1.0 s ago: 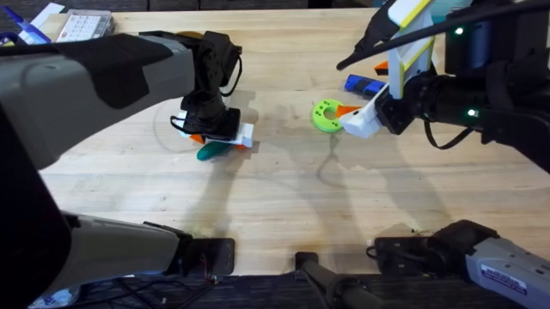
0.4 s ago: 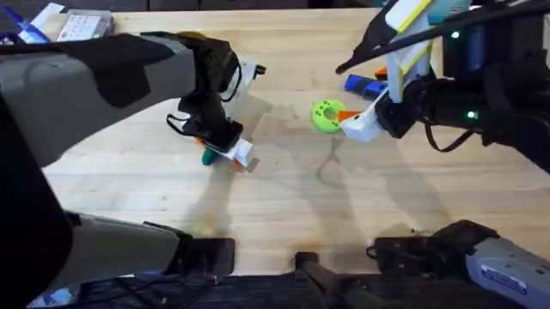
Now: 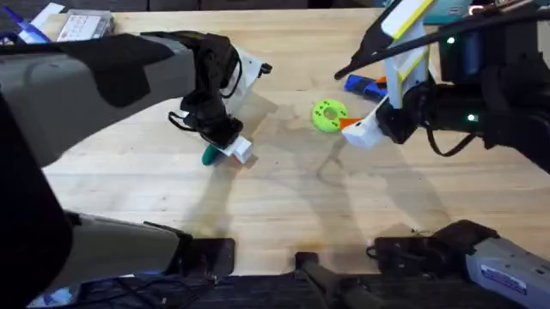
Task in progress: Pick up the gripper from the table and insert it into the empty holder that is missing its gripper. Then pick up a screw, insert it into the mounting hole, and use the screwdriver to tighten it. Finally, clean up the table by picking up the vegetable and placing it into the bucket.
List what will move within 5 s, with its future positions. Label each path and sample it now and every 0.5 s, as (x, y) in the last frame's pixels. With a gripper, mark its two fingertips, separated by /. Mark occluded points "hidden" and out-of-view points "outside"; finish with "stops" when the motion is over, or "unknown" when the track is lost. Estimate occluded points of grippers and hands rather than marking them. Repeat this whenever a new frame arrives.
dark green toy cucumber: (214, 150) (214, 150) (215, 144) (185, 56) (170, 42) (177, 42) (180, 45) stops
left gripper: (205, 144)/(235, 160) (209, 144)/(228, 155) (211, 136)/(227, 147) (177, 48)/(196, 52) (151, 34)/(180, 34) (131, 33)/(184, 34) (106, 34)/(173, 36) (100, 37)/(173, 42) (104, 40)/(176, 46) (107, 43)/(179, 50) (113, 49)/(183, 56)
right gripper: (339, 123)/(376, 82) (339, 123)/(376, 82) (339, 123)/(376, 82) (340, 123)/(376, 82) (341, 126)/(377, 86) (341, 122)/(377, 82) (334, 80)/(379, 39) (340, 73)/(390, 28) (349, 78)/(400, 37) (358, 82)/(410, 45) (368, 87)/(422, 54)

